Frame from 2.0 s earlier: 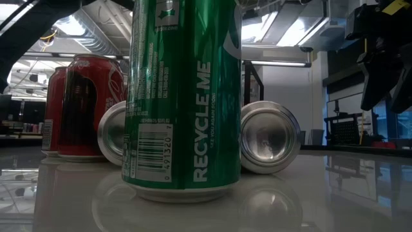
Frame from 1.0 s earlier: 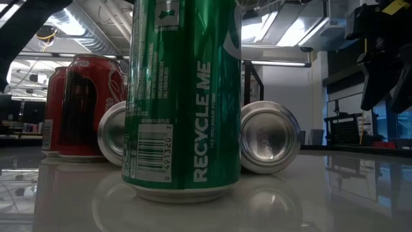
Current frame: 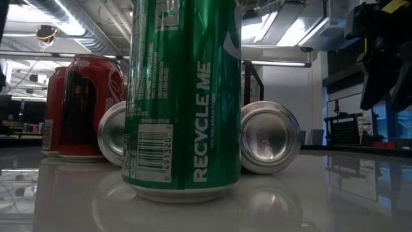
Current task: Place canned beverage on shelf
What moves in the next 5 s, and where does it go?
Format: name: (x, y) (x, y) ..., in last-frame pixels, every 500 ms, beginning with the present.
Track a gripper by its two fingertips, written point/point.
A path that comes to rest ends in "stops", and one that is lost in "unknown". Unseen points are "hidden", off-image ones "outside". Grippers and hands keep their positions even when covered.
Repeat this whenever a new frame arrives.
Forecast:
red cola can: (262, 137) (262, 137) (262, 137) (262, 137) (262, 137) (262, 137) (262, 137) (263, 137) (274, 138) (278, 138) (282, 111)
left gripper: outside outside (158, 52)/(193, 42) (162, 45)/(198, 35) (164, 42)/(200, 32) stops
right gripper: (363, 110)/(395, 111) (350, 102)/(377, 90) (324, 82)/(317, 66) (307, 56)/(301, 45) (295, 64)/(273, 52) (287, 96)/(237, 77) (288, 124)/(223, 105) (291, 135)/(225, 119) (298, 144)/(237, 133) (297, 145)/(243, 136) (296, 121)/(245, 114)

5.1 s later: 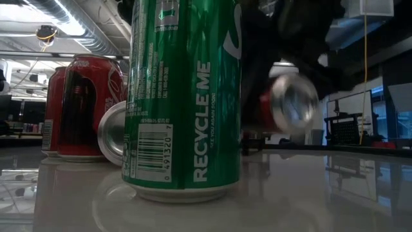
red cola can: (283, 104) (296, 21) (312, 13) (304, 24) (296, 51) (285, 61) (272, 74) (258, 89) (253, 93) (248, 88) (245, 86)
left gripper: (164, 42)/(200, 32) (164, 42)/(200, 32) (166, 41)/(202, 31) (168, 39)/(206, 29) (173, 36)/(214, 26) (176, 35)/(221, 26) (181, 39)/(229, 29) (187, 43)/(238, 33) (196, 50)/(250, 40) (203, 53)/(259, 43) (206, 63)/(261, 53)
right gripper: (296, 115)/(246, 108) (306, 27)/(273, 21) (314, 21)/(292, 11) (300, 29)/(289, 14) (280, 69)/(276, 49) (269, 78)/(265, 65) (257, 89)/(253, 80) (245, 104)/(242, 98) (241, 108)/(238, 102) (236, 104)/(233, 99) (234, 102)/(230, 97)

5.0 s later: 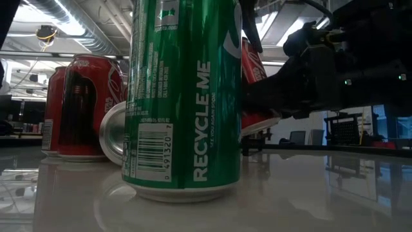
left gripper: (206, 63)/(261, 53) (208, 67)/(263, 57) (211, 69)/(262, 59) (212, 70)/(262, 60) (212, 68)/(262, 58) (199, 64)/(248, 55) (177, 61)/(225, 53) (170, 57)/(216, 52) (168, 56)/(212, 52) (167, 56)/(208, 53) (169, 61)/(206, 59)
right gripper: (234, 102)/(230, 97) (234, 102)/(230, 97) (233, 104)/(230, 99) (232, 105)/(229, 100) (234, 105)/(234, 99) (244, 105)/(255, 95) (259, 104)/(285, 90) (259, 105)/(285, 91) (260, 107)/(285, 93) (261, 110)/(286, 98) (261, 111)/(269, 103)

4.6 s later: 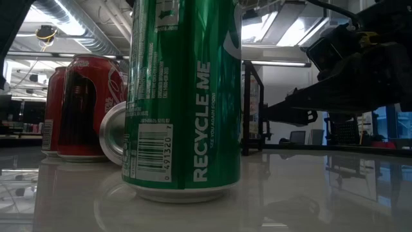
left gripper: (167, 57)/(207, 54) (169, 62)/(206, 61) (174, 71)/(206, 70) (177, 77)/(206, 76) (177, 77)/(206, 76) (177, 77)/(206, 76) (177, 77)/(206, 76) (177, 77)/(206, 76) (177, 77)/(207, 76) (175, 77)/(209, 76) (173, 75)/(210, 74)
right gripper: (261, 111)/(286, 100) (261, 112)/(268, 104) stops

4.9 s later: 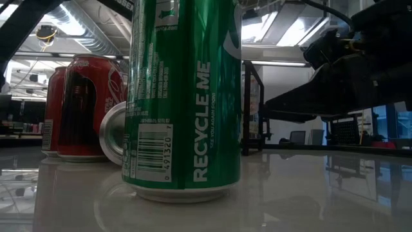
left gripper: (174, 76)/(210, 75) (172, 72)/(209, 71) (167, 66)/(206, 64) (154, 54)/(195, 51) (136, 43)/(178, 35) (120, 39)/(145, 21) (116, 39)/(112, 9) (130, 26)/(138, 3) stops
right gripper: (260, 112)/(266, 104) (260, 112)/(266, 104) (260, 112)/(266, 104) (254, 108)/(266, 93) (236, 88)/(256, 52) (216, 63)/(223, 11) (206, 52)/(183, 6) (222, 35)/(167, 6) (241, 61)/(177, 35) (241, 111)/(177, 87) (239, 131)/(175, 110)

